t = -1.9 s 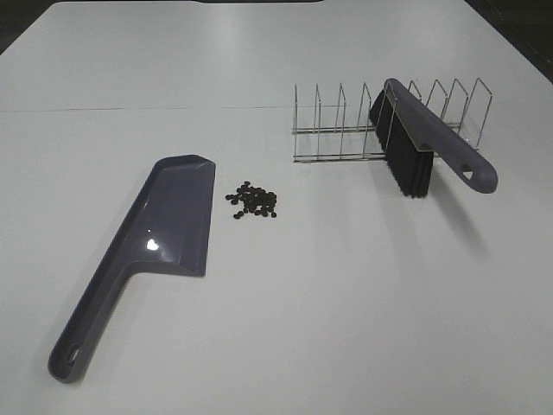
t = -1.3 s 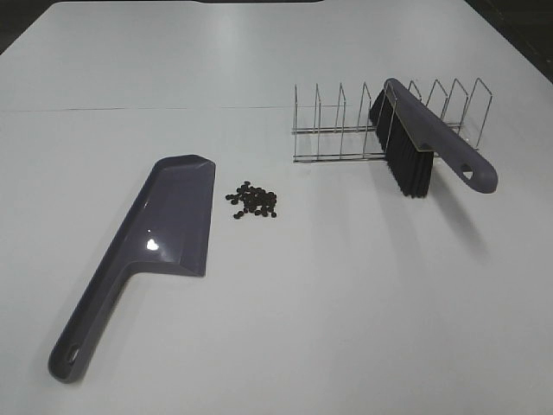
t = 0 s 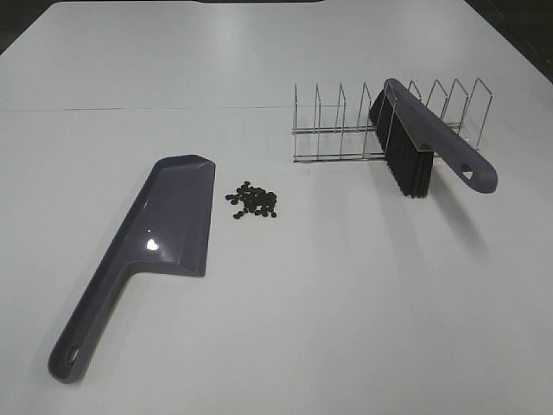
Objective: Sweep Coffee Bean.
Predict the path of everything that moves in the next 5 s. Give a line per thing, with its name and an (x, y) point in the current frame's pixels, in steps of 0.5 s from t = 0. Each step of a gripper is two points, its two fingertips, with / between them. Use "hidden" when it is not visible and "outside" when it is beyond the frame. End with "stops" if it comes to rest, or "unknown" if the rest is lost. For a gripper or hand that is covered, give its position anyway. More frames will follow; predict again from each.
left gripper: outside outside outside outside outside outside outside (0, 268)/(69, 261) (20, 285)/(106, 281) (40, 302)/(129, 298) (49, 301)/(129, 299)

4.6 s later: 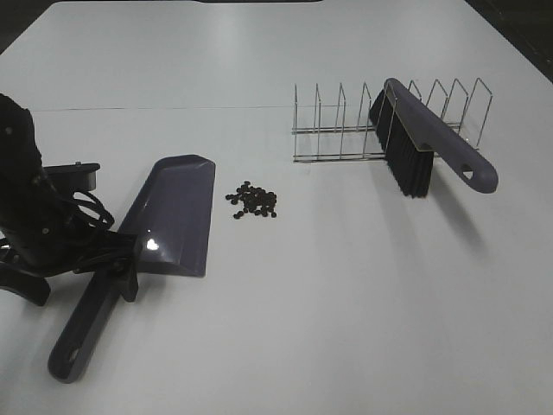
gray-purple dustpan: (147, 248) (147, 248) (143, 247) (132, 243) (122, 237) (118, 234) (118, 235) (117, 237) (116, 239) stops
left gripper: (43, 304)/(131, 300) (51, 301)/(128, 298) (60, 297)/(116, 297) (68, 292)/(103, 296) (57, 281)/(85, 289) (49, 276)/(76, 286) (49, 277)/(75, 287) (48, 279)/(74, 289) (46, 281)/(72, 290) stops
right gripper: outside outside outside outside outside outside outside outside (461, 60)/(527, 70) (413, 80)/(473, 88) (393, 108)/(448, 112)

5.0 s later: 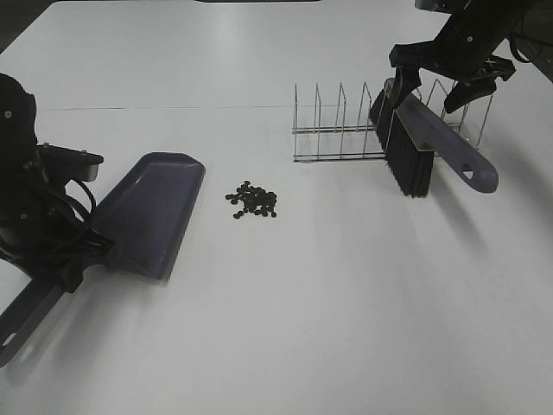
gray-purple dustpan: (114, 240) (114, 240) (114, 240) (111, 240) (100, 244) (109, 231) (122, 216) (152, 221) (155, 225) (158, 226) (160, 226)
gray-purple brush with black bristles: (423, 140) (424, 140) (429, 141) (449, 117) (476, 66) (474, 115) (468, 179) (408, 235) (330, 215) (278, 198) (226, 181)
left gripper: (45, 282)/(71, 292) (45, 282)/(71, 292) (45, 282)/(71, 292) (42, 281)/(68, 291) (29, 279)/(54, 291) (37, 261)/(61, 274) (49, 239)/(73, 253) (82, 245)/(103, 260) (85, 250)/(105, 265) (88, 252)/(109, 267) (90, 253)/(113, 269)
right gripper: (393, 108)/(448, 112) (396, 122)/(437, 122) (406, 129)/(430, 124) (422, 106)/(448, 99) (456, 55)/(486, 48) (451, 103)/(482, 95) (441, 166)/(472, 157) (362, 220)/(388, 210) (290, 206)/(314, 195) (247, 185)/(273, 177) (204, 165)/(232, 159)

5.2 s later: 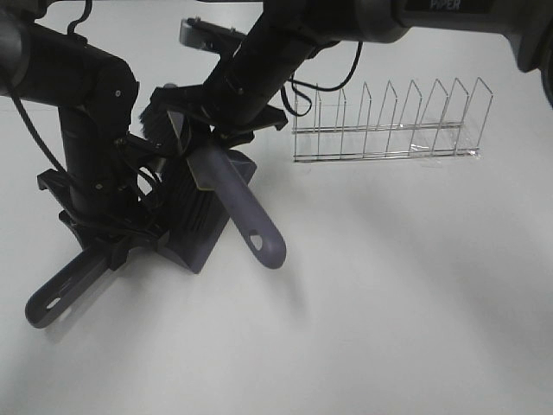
gray-purple dustpan: (162, 227) (160, 221) (153, 213) (145, 211) (120, 209) (106, 207) (112, 205) (116, 204) (116, 203) (118, 204) (123, 209)
gray-purple brush with black bristles: (206, 174) (275, 107) (357, 69) (424, 68) (489, 135) (523, 177) (497, 171) (477, 160) (465, 145) (454, 143) (446, 148)
dark coffee beans: hidden (179, 207) (169, 197) (156, 195) (133, 191) (120, 188) (125, 186) (129, 184) (129, 183) (131, 184) (135, 191)
left gripper: (92, 254)/(114, 270) (92, 252)/(116, 266) (88, 250)/(115, 262) (82, 255)/(111, 263) (59, 256)/(90, 263) (46, 257)/(77, 262) (52, 256)/(84, 261) (56, 256)/(89, 260) (56, 255)/(89, 260) (60, 256)/(92, 260) (67, 262)/(100, 265)
right gripper: (187, 156)/(216, 151) (241, 95)/(273, 85) (312, 58)/(347, 44) (377, 59)/(416, 43) (452, 125)/(491, 112) (493, 168)/(531, 157) (471, 163)/(503, 152) (450, 151)/(478, 142) (438, 134)/(464, 128) (430, 124)/(459, 119) (425, 107)/(467, 103)

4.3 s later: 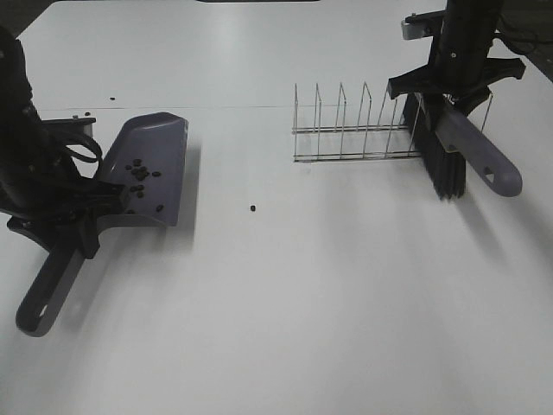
gray-purple dustpan: (117, 202) (121, 207) (126, 212) (145, 209) (157, 196) (161, 199) stops
gray-purple brush with black bristles: (456, 141) (449, 146) (442, 151) stops
dark coffee beans: (130, 182) (133, 188) (137, 195) (151, 194) (159, 185) (163, 191) stops
left gripper: (57, 254)/(90, 259) (65, 260)/(98, 263) (73, 265)/(105, 268) (94, 260)/(126, 262) (108, 246)/(146, 244) (101, 244)/(163, 236) (76, 252)/(147, 250) (22, 174)/(104, 175) (0, 108)/(44, 105) outside outside
right gripper: (431, 130)/(456, 124) (426, 113)/(464, 108) (422, 96)/(472, 92) (432, 42)/(486, 39) (439, 21)/(498, 17) (477, 61)/(529, 57) (539, 182)/(551, 182) outside outside outside outside

